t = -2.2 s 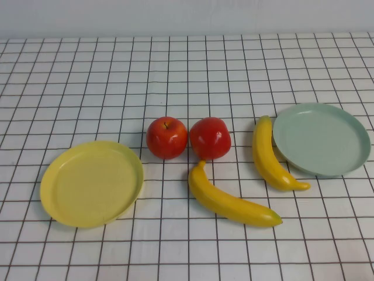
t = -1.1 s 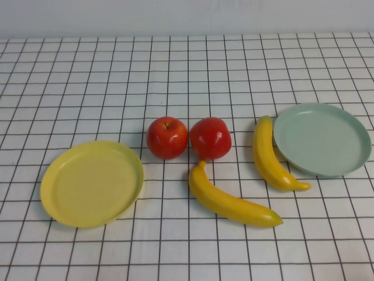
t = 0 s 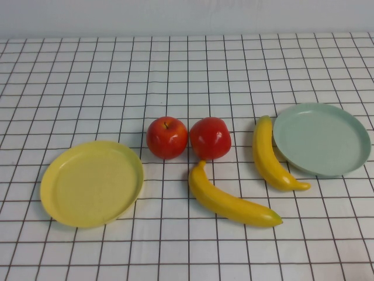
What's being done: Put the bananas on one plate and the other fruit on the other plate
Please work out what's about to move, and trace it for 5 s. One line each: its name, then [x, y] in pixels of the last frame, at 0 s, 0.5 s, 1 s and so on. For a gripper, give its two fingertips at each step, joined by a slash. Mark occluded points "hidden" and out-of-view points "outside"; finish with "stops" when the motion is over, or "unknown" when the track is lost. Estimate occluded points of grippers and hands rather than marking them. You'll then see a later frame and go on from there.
red apple with stem: [167, 138] [167, 138] [167, 138] [167, 138] [167, 138] [167, 137] [164, 130] [128, 114] [80, 147] [79, 165] [93, 174]
robot's left gripper: outside outside [59, 152]/[67, 153] [118, 119]/[157, 130] [152, 129]/[185, 142] [152, 126]/[184, 139] [154, 128]/[182, 139] [111, 92]/[145, 104] [46, 166]/[83, 166] [51, 153]/[91, 154] [62, 127]/[104, 126]

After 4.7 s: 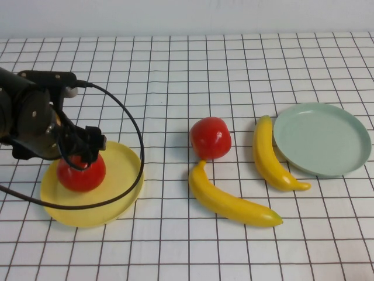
red apple with stem: [81, 169] [100, 178] [116, 186] [113, 188] [115, 187] stops
dark red apple: [210, 138] [210, 138] [210, 138] [208, 135] [209, 136] [208, 136] [188, 129] [115, 145] [70, 157] [68, 164] [66, 170]
robot's left gripper: [48, 152]/[90, 154] [105, 92]/[147, 95] [200, 113]/[234, 127] [202, 119]/[230, 139] [198, 122]/[224, 142] [201, 123]/[223, 141] [183, 90]/[209, 107] [79, 101]/[115, 114] [48, 158]/[86, 161] [46, 150]/[89, 154] [47, 117]/[51, 117]

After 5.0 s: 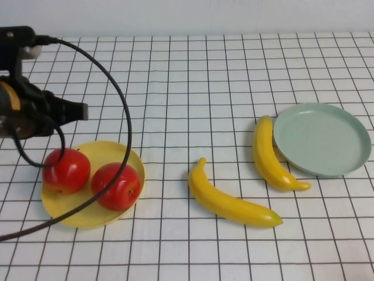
robot's left gripper: [47, 117]/[51, 117] outside outside outside outside stops
robot's right gripper: outside outside outside outside outside outside outside outside outside [298, 205]/[314, 185] [235, 202]/[245, 174]

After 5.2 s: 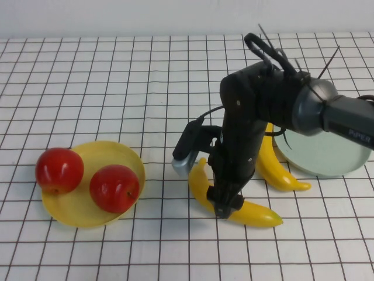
long yellow banana: [228, 202] [242, 182] [300, 146] [354, 133] [340, 134] stops
shorter yellow banana: [272, 161] [272, 161] [272, 161] [272, 161] [272, 161] [272, 161] [270, 160] [268, 160] [266, 159] [302, 133] [315, 142]
robot's right gripper: [222, 212]/[232, 185] [218, 206]/[224, 190] [298, 127]/[312, 117] [326, 136]/[343, 129] [297, 115]/[320, 104] [239, 146]/[261, 134] [249, 163]/[272, 152] [258, 174]/[281, 164] [257, 170]/[271, 164] [313, 128]/[328, 123] [300, 150]/[321, 144]

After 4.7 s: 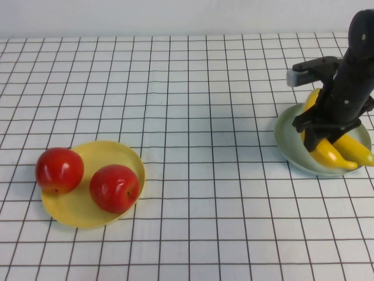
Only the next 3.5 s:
shorter yellow banana: [319, 137] [311, 145] stops
robot's right gripper: [309, 146]/[324, 142] [307, 128]/[323, 123] [349, 94]/[349, 94] outside outside outside outside outside

